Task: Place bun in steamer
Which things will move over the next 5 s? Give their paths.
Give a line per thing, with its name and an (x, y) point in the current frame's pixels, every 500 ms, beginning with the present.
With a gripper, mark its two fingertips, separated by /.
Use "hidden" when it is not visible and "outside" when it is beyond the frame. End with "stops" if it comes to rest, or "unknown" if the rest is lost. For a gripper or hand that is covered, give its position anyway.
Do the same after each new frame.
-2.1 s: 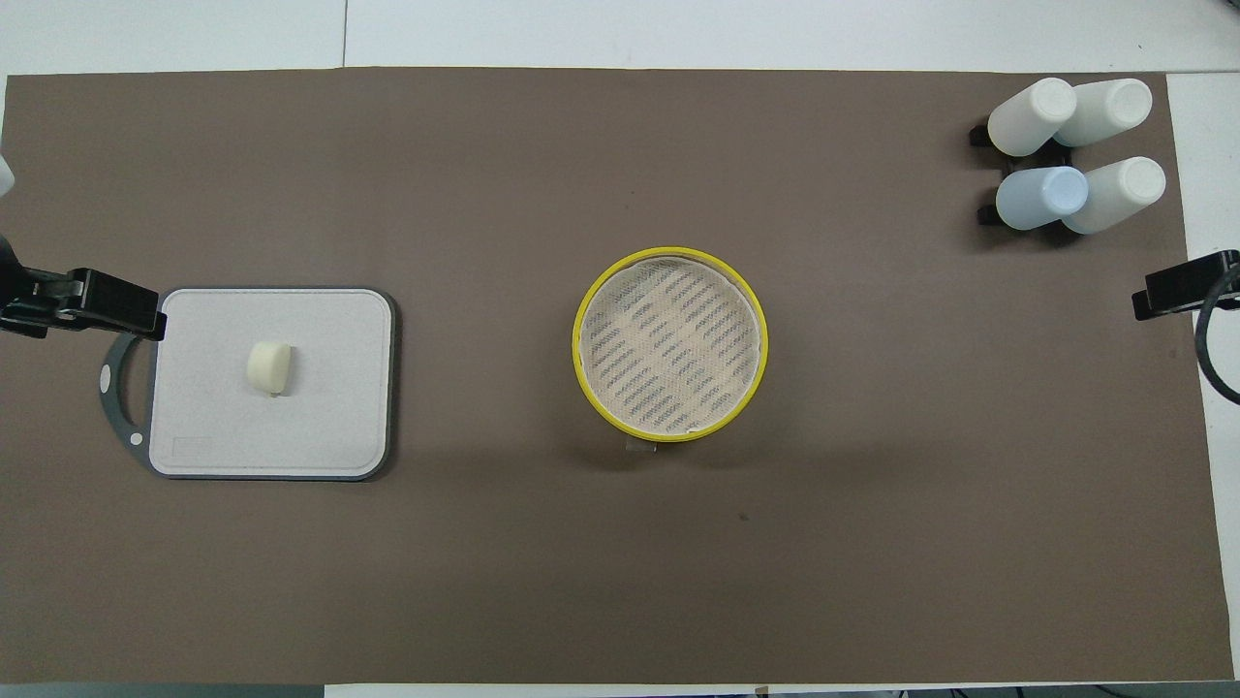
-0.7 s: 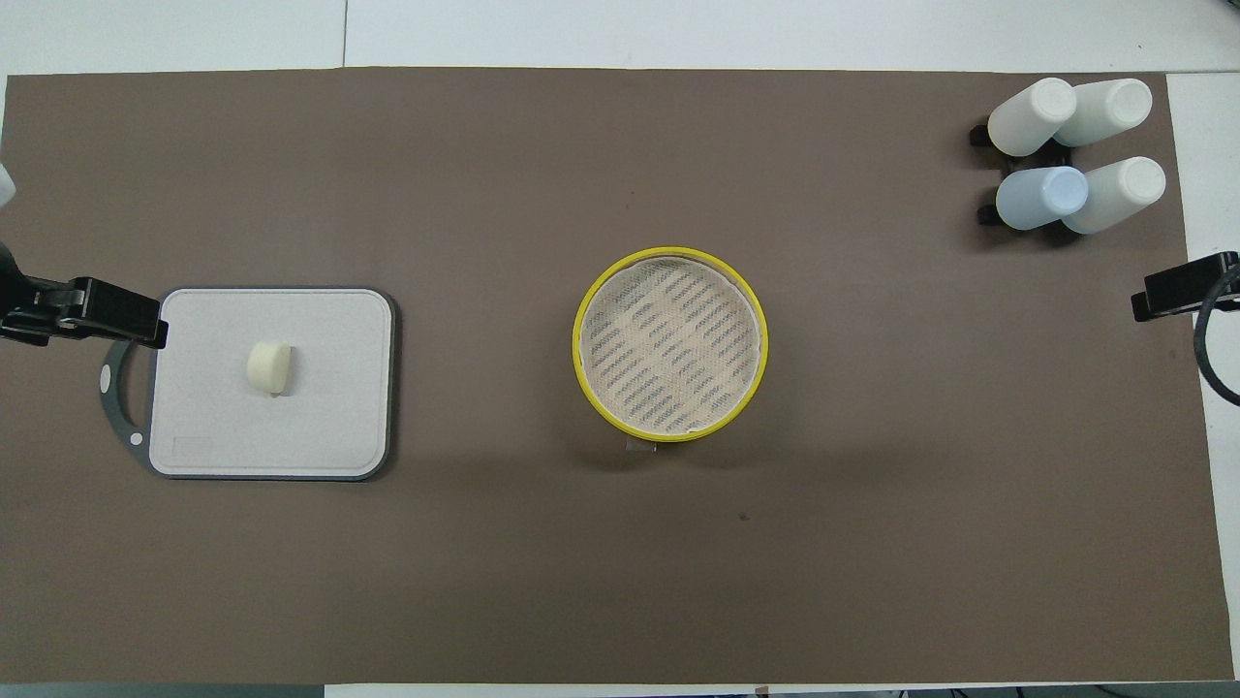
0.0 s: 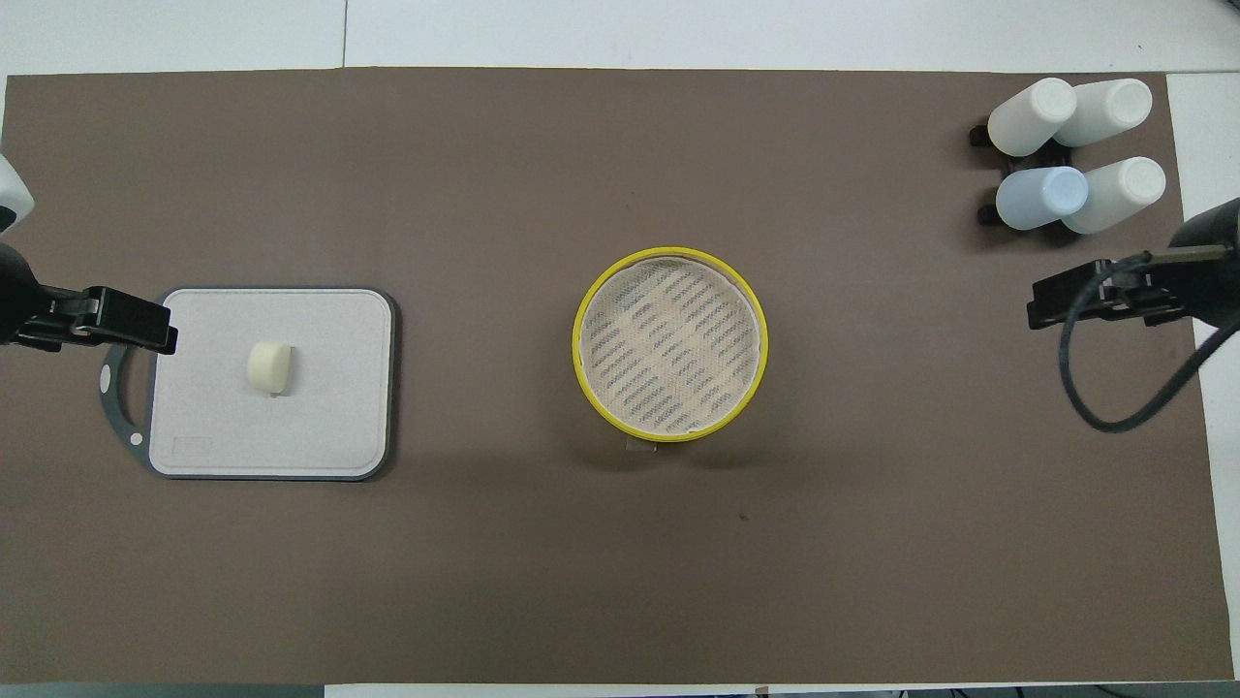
robot's left gripper: (166, 340)/(59, 339) (185, 366)/(89, 368) (223, 367)/(138, 369) (264, 358)/(188, 358) (297, 369)/(228, 369) (305, 365)/(237, 364) (310, 363)/(243, 362) (313, 369)/(247, 367) (307, 367)/(250, 365) (288, 366)/(272, 365) (280, 356)/(270, 356)
robot's right gripper: (1135, 312)/(1027, 314) (972, 321)/(871, 314) (802, 340)/(709, 335) (696, 337)/(608, 331) (620, 339)/(539, 334) (624, 326)/(547, 320) (622, 345)/(547, 347) (621, 358)/(545, 363) (619, 367)/(545, 373) (618, 367)/(548, 372) (611, 366)/(555, 371)

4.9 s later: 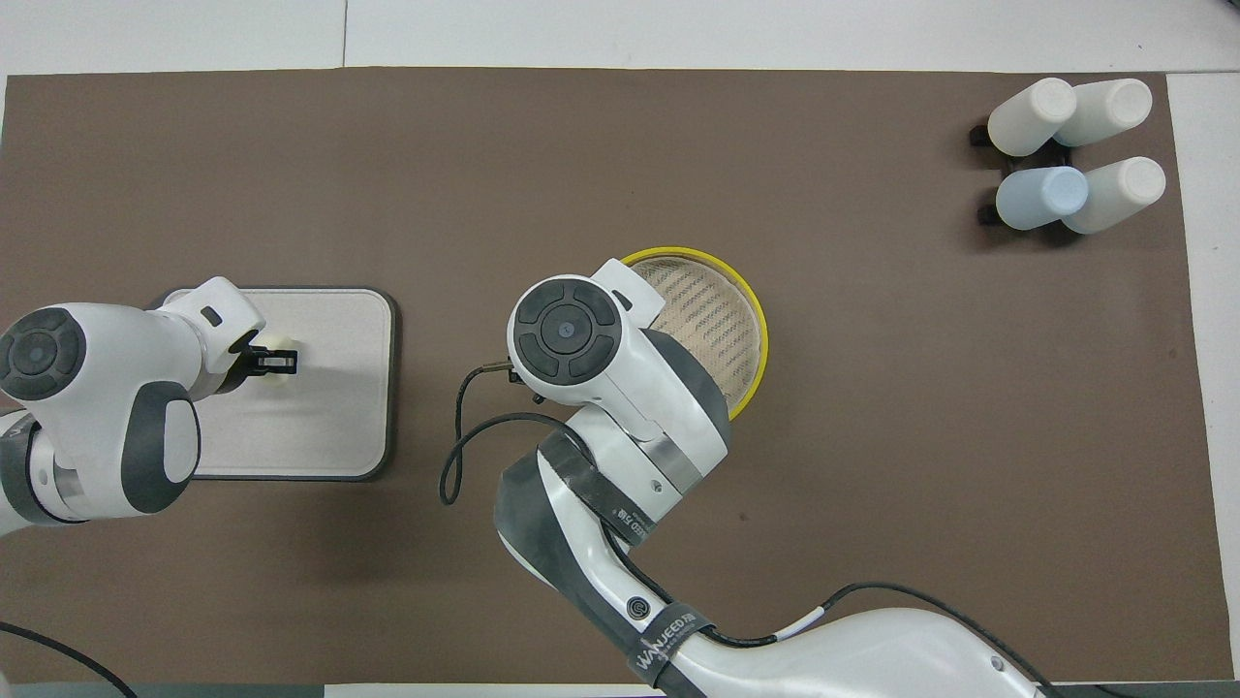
white bun: (273, 363) (270, 355) (277, 352) (281, 352) (284, 353) (313, 356) (415, 368) hidden hidden hidden hidden
yellow-rimmed woven steamer lid: (670, 343) (671, 343) (672, 343) (674, 343) (696, 326) (769, 285) hidden (957, 248) (977, 239) stops
robot's left gripper: (281, 358)/(271, 358) (272, 345)/(261, 345) (291, 348)/(276, 348) (294, 350)/(278, 350) (294, 351)/(278, 351) (323, 351)/(307, 352) (439, 363)/(424, 366) (552, 357)/(538, 362) (649, 361)/(635, 365) (663, 351)/(650, 354) (660, 349)/(646, 352)
robot's right gripper: (611, 367)/(555, 371) (610, 367)/(561, 372) (583, 364)/(577, 365) (584, 363)/(577, 364) (598, 347)/(590, 348) (681, 309)/(673, 310) (772, 283)/(764, 284) (832, 282)/(824, 283) (884, 271)/(876, 273) stops

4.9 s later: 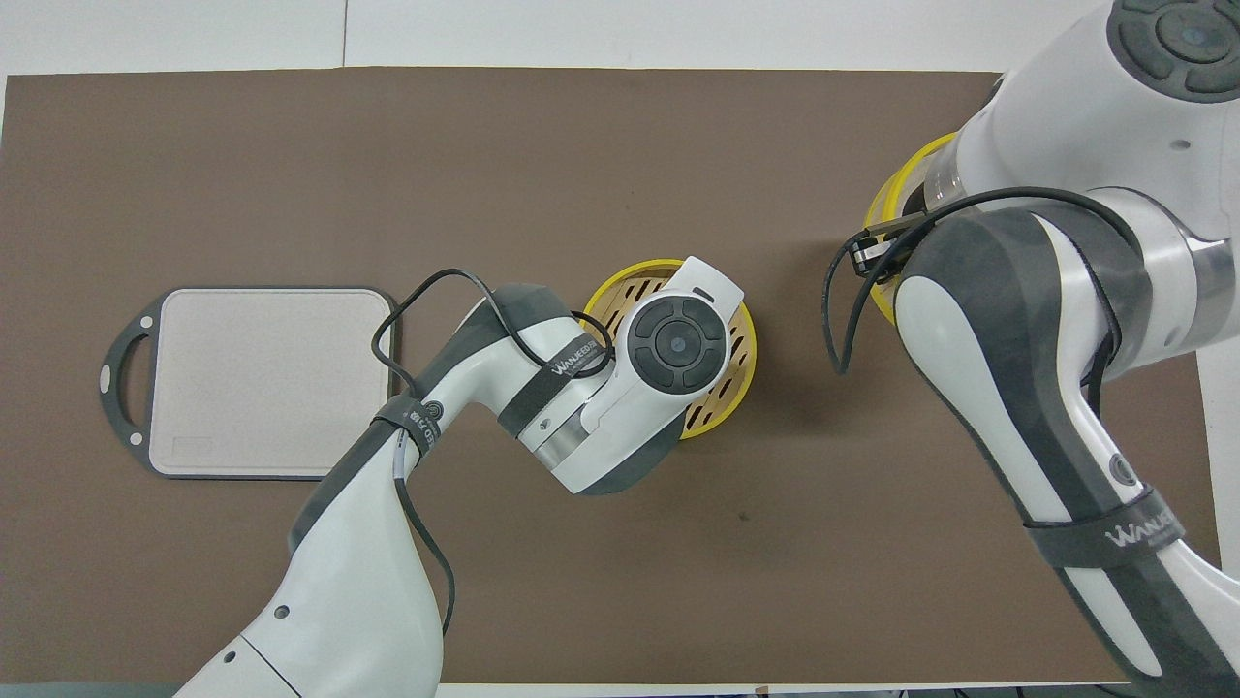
yellow-rimmed woven steamer lid: (984, 240) (986, 239) (986, 239) (986, 239) (974, 235) (915, 252) (831, 275) (734, 297) (686, 306) (671, 308) (675, 307)
robot's left gripper: (660, 349)/(647, 351) (669, 348)/(642, 352) (696, 352)/(627, 362) (671, 334)/(597, 345) (608, 317)/(527, 323) (493, 279)/(410, 284) (370, 252)/(286, 258) (248, 236)/(159, 251) (220, 248)/(125, 264) (221, 293)/(120, 308) (189, 312)/(88, 327)
robot's right gripper: (886, 272)/(878, 274) (887, 270)/(879, 272) (887, 270)/(879, 272) (887, 270)/(879, 272) (878, 269)/(870, 271) (824, 275)/(816, 276) (719, 296)/(711, 297) (628, 318)/(620, 319) (576, 324)/(569, 325) stops

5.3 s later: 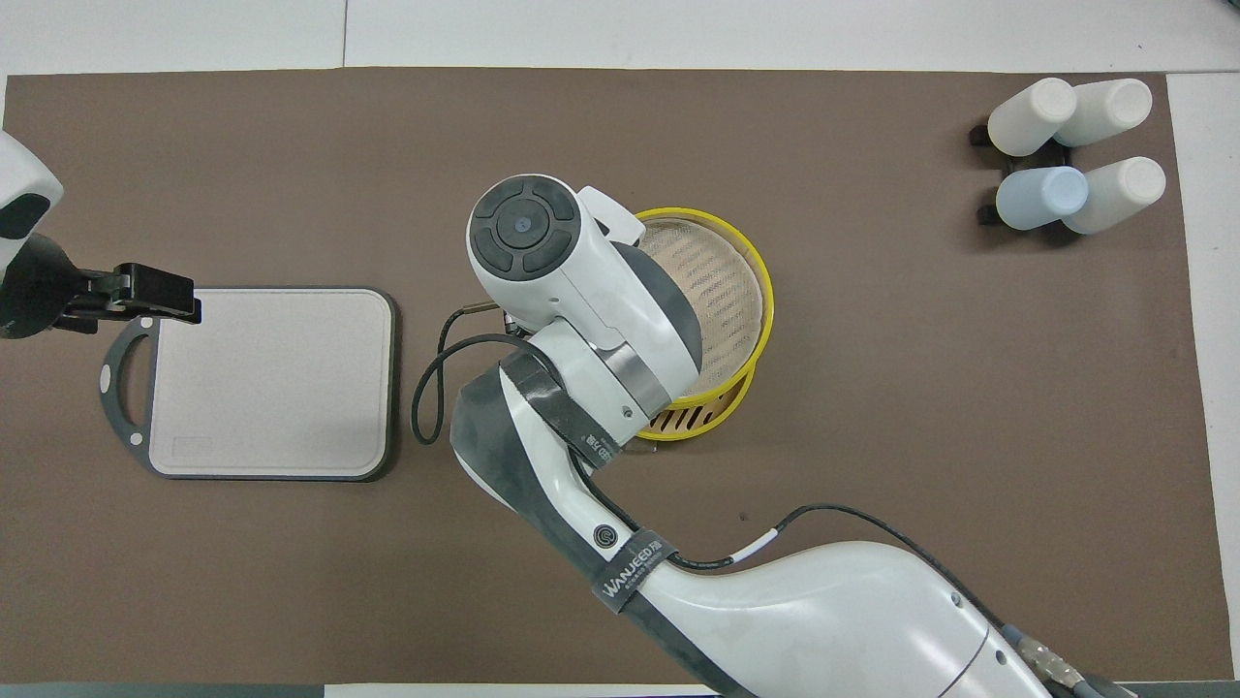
yellow-rimmed woven steamer lid: (672, 308) (672, 318) (666, 322) (661, 325) (670, 336) stops
robot's right gripper: (580, 325)/(573, 326) (581, 334)/(574, 335) (573, 337)/(566, 338) (573, 337)/(566, 338) (580, 350)/(573, 351) (581, 353)/(574, 354) (579, 355)/(572, 356) (579, 358)/(572, 359) (599, 359)/(559, 363) (638, 328)/(561, 330) (780, 266)/(693, 258)

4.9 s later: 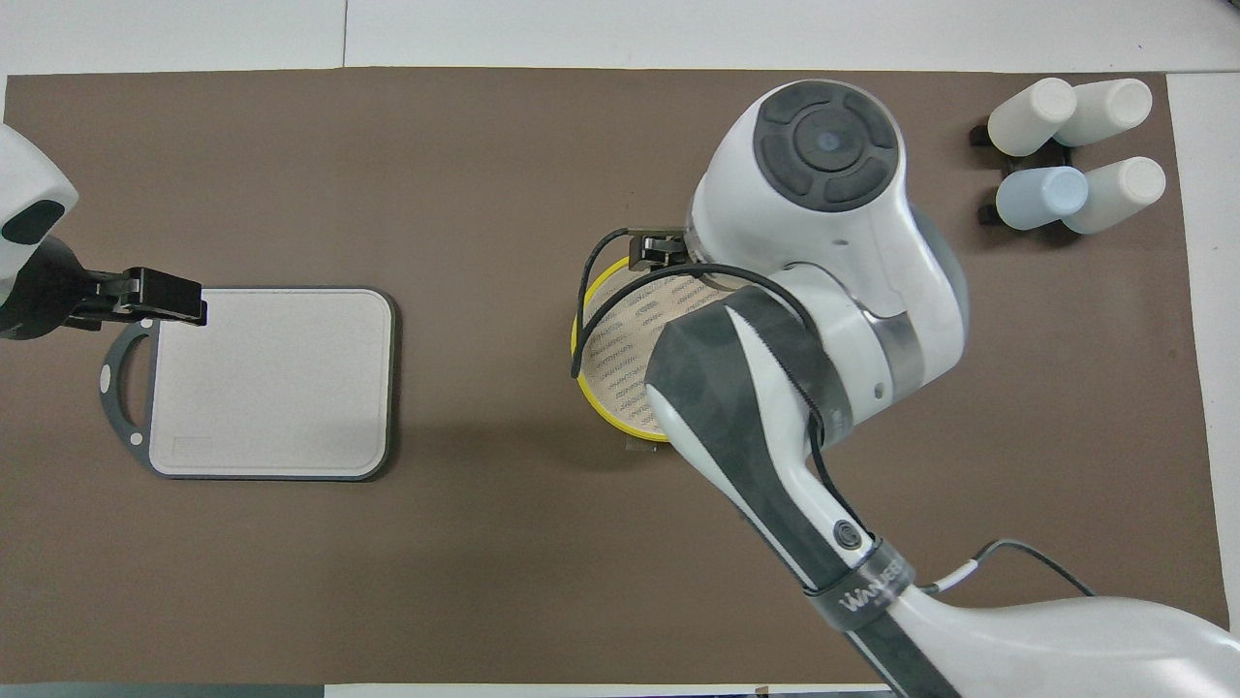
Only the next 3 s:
robot's right gripper: (748, 273)/(662, 267) (928, 248)/(838, 235) (1097, 280)/(996, 267) (1132, 295)/(1028, 281) (1186, 292)/(1080, 275) (1213, 301)/(1105, 284) (1198, 302)/(1090, 287)

